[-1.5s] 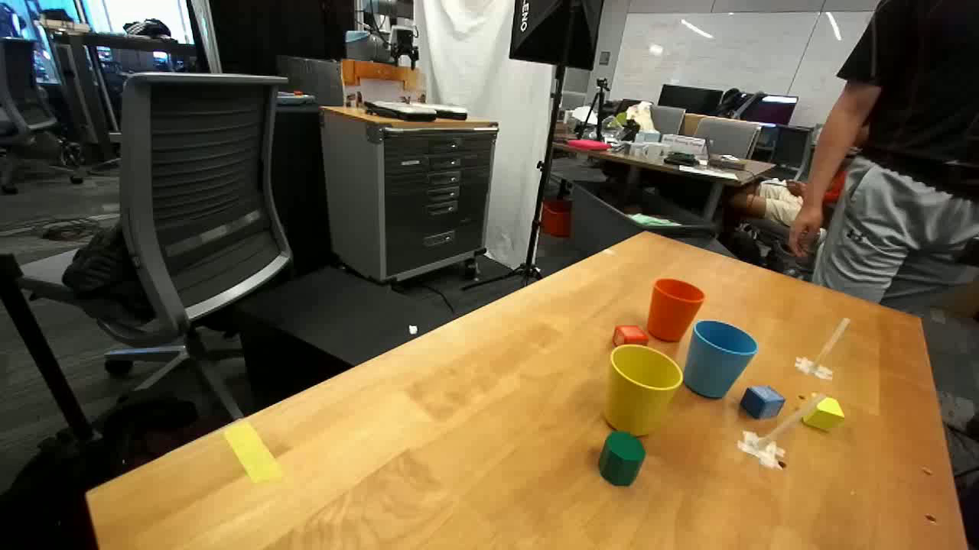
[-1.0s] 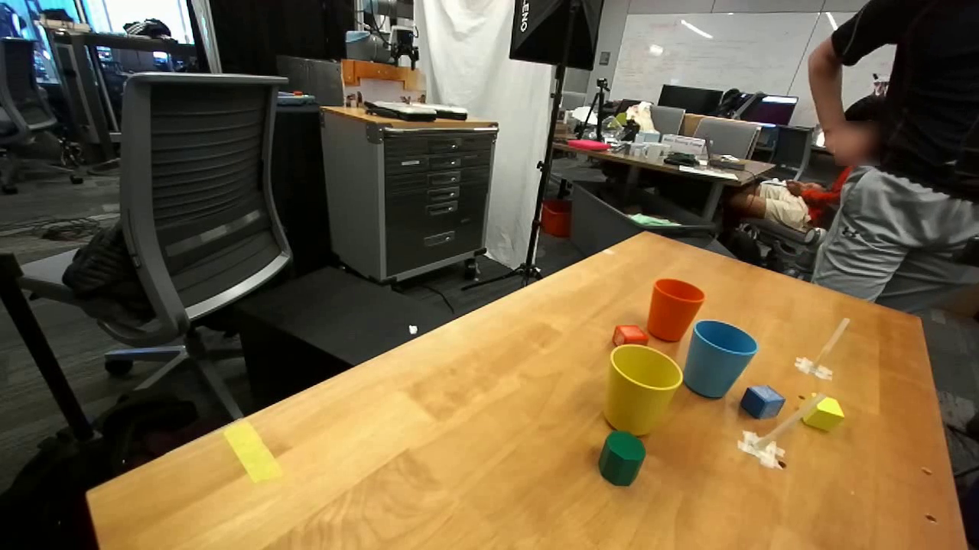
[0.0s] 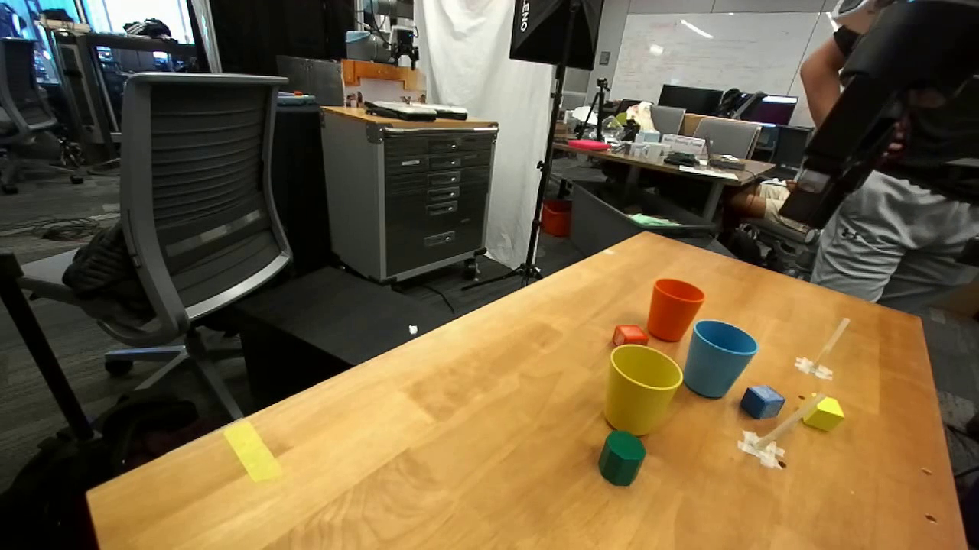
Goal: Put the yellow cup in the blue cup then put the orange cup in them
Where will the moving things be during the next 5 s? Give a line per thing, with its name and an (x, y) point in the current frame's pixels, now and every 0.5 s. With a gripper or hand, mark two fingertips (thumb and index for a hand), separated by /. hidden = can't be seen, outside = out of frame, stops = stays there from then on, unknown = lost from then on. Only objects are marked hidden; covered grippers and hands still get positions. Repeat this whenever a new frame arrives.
yellow cup: (642, 390) (642, 390) (642, 390) (642, 390) (642, 390) (642, 389) (646, 390) (665, 381) (705, 301) (743, 227) (757, 244)
gripper: (807, 228)/(791, 224) (749, 282)/(716, 288) (735, 319)/(697, 332) (718, 340)/(679, 358) (689, 359)/(653, 378) (665, 369)/(651, 376) (656, 374)/(653, 375) (680, 375)/(678, 376) (723, 280)/(721, 280) (768, 214)/(765, 214) (779, 240)/(777, 240)

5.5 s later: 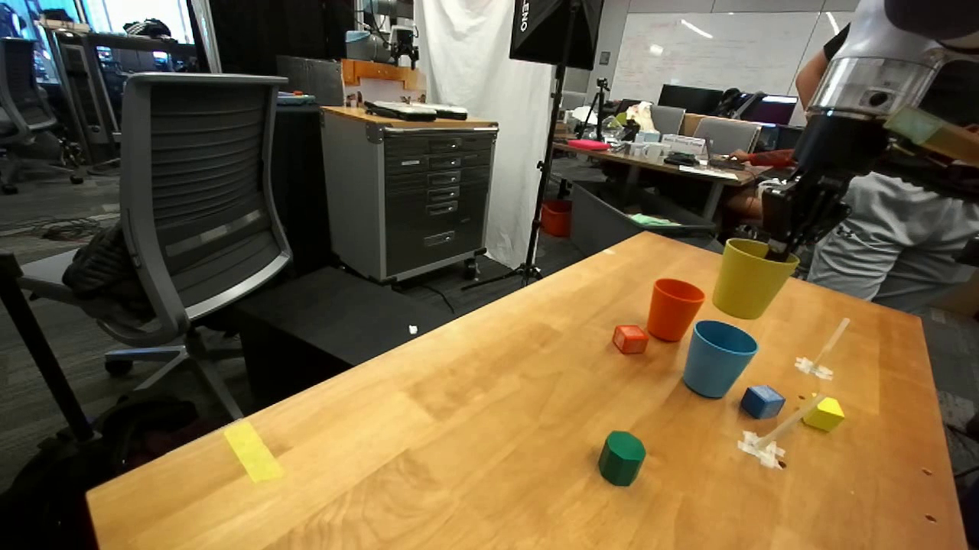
yellow cup: (753, 278) (744, 318) (739, 335) (733, 348) stops
human hand: outside outside (875, 128)/(890, 136) (875, 128)/(892, 134) (875, 124)/(890, 128) (854, 132)/(870, 141) (833, 141)/(850, 154) (845, 143)/(863, 154) (863, 143)/(881, 152) (872, 144)/(890, 151) outside
gripper: (774, 272)/(771, 272) (765, 309)/(762, 309) (761, 325)/(759, 325) (761, 319)/(745, 320) (768, 299)/(728, 302) (755, 241)/(711, 234) (751, 238)/(705, 228) (746, 262)/(699, 254) (735, 283)/(687, 276) (722, 302)/(676, 296) (702, 311)/(684, 309)

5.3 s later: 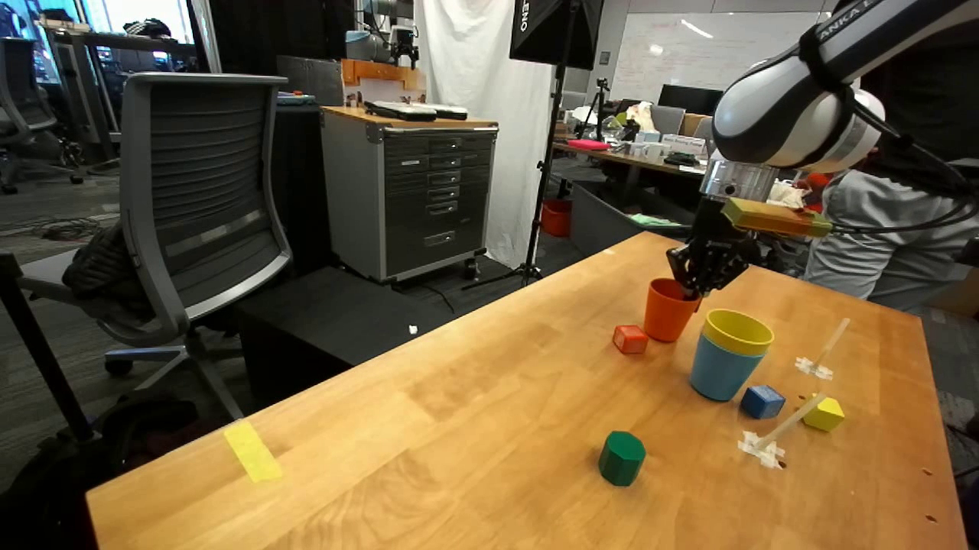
orange cup: (670, 310) (670, 304) (691, 258) (727, 258) (756, 264) (765, 284) (764, 296) (755, 314) (743, 330) stops
human hand: outside outside (861, 130)/(876, 133) outside outside outside outside outside outside outside (766, 217)/(753, 231)
gripper: (691, 312)/(688, 311) (689, 308)/(686, 307) (711, 263)/(708, 263) (751, 241)/(749, 241) (776, 271)/(774, 270) (783, 284)/(781, 284) (783, 300)/(781, 300) (781, 303)/(778, 303) (788, 306)/(767, 307) (804, 297)/(765, 300) (845, 274)/(831, 283)

